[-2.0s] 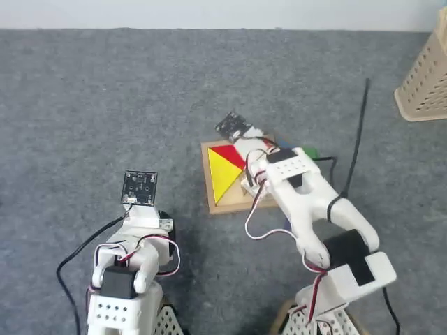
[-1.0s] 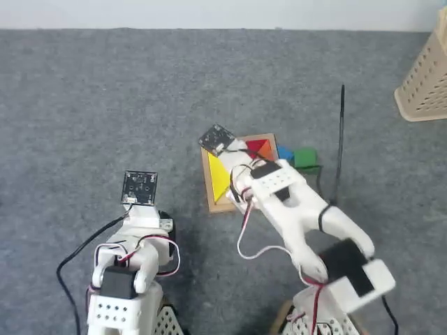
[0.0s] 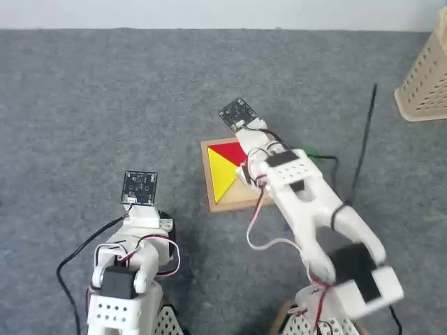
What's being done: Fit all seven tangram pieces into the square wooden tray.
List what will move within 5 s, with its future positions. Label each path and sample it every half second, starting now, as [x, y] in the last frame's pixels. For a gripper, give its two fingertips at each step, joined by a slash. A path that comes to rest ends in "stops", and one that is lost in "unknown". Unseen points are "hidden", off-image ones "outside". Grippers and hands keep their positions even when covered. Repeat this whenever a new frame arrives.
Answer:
green square piece: [305, 159] hidden hidden hidden [305, 159] hidden hidden hidden hidden hidden [256, 186]
right gripper: [255, 164]/[264, 158] [294, 165]/[308, 161] [293, 158]/[312, 153] [293, 160]/[318, 154] [295, 161]/[317, 156] [273, 173]/[292, 164] [251, 184]/[268, 171] [238, 192]/[253, 175] [237, 191]/[256, 172] [237, 191]/[256, 171] [253, 174]/[268, 162]

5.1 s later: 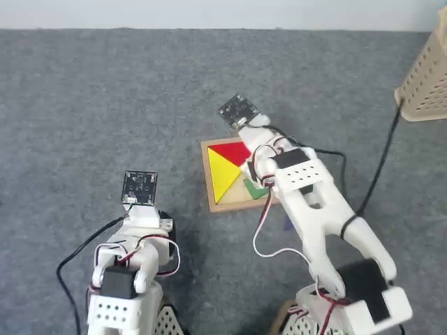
green square piece: [256, 186] [256, 186] [247, 188] [245, 190] [245, 190] [245, 190] hidden hidden hidden hidden hidden
right gripper: [257, 170]/[270, 160] [269, 181]/[279, 173] [259, 186]/[267, 179] [252, 191]/[260, 184] [248, 185]/[257, 179] [243, 183]/[252, 177] [235, 190]/[244, 186] [235, 190]/[244, 185] [235, 190]/[244, 186] [234, 191]/[243, 186] [235, 186]/[244, 182]

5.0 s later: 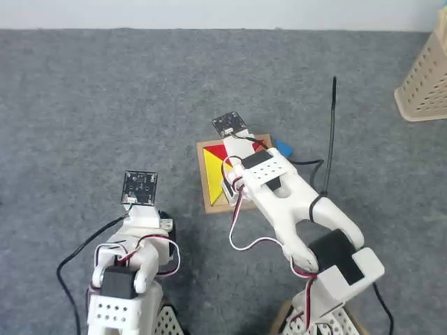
green square piece: hidden hidden hidden hidden hidden [238, 179] [238, 189] stops
right gripper: [235, 186]/[244, 182] [235, 184]/[244, 180] [240, 188]/[244, 180] [237, 185]/[242, 177] [235, 181]/[242, 174] [250, 165]/[258, 161] [245, 171]/[254, 166] [259, 177]/[268, 172] [290, 191]/[299, 186] [295, 198]/[306, 194] [299, 195]/[316, 197]

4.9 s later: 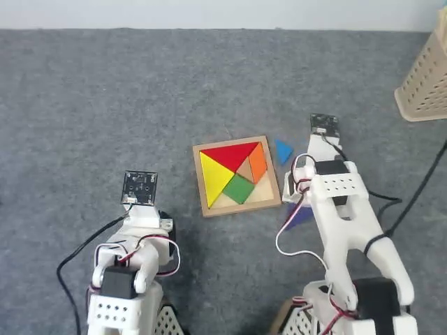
purple triangle piece: [298, 214] [298, 214] [298, 211] [301, 209] [305, 208] [309, 207] [309, 207] [309, 207] [311, 199] stops
right gripper: [300, 193]/[316, 195] [297, 201]/[317, 203] [295, 198]/[318, 200] [293, 198]/[318, 198] [292, 199]/[318, 197] [291, 200]/[318, 196] [291, 202]/[320, 199] [292, 205]/[321, 203] [297, 194]/[324, 198] [297, 187]/[324, 193] [297, 182]/[324, 190]

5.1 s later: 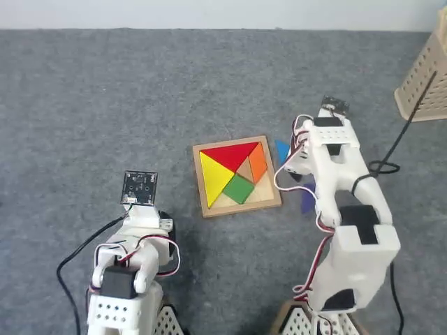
purple triangle piece: [311, 195] [311, 198] [304, 196] [277, 190] [254, 189] [262, 189] [266, 189] [264, 191] stops
right gripper: [297, 181]/[324, 190] [308, 187]/[320, 192] [302, 184]/[312, 187] [274, 176]/[283, 177] [250, 173]/[261, 175] [254, 169]/[270, 174] [258, 170]/[276, 175] [260, 178]/[276, 179] [259, 177]/[274, 176] [268, 160]/[285, 155] [272, 158]/[291, 151]

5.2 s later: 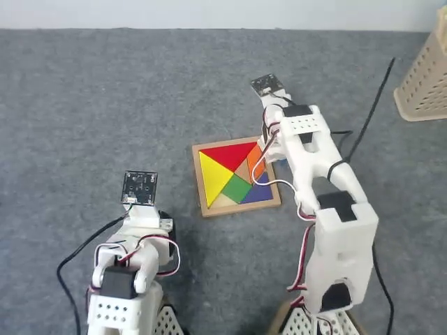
small blue triangle piece: [283, 154] [283, 154] [283, 154] hidden hidden hidden hidden hidden hidden hidden [221, 192]
right gripper: [273, 157]/[293, 149] [275, 157]/[291, 149] [276, 155]/[290, 148] [277, 152]/[290, 146] [243, 177]/[255, 168] [222, 197]/[230, 184] [223, 203]/[227, 188] [224, 206]/[224, 191] [224, 207]/[224, 192] [225, 203]/[226, 189] [225, 196]/[228, 181]

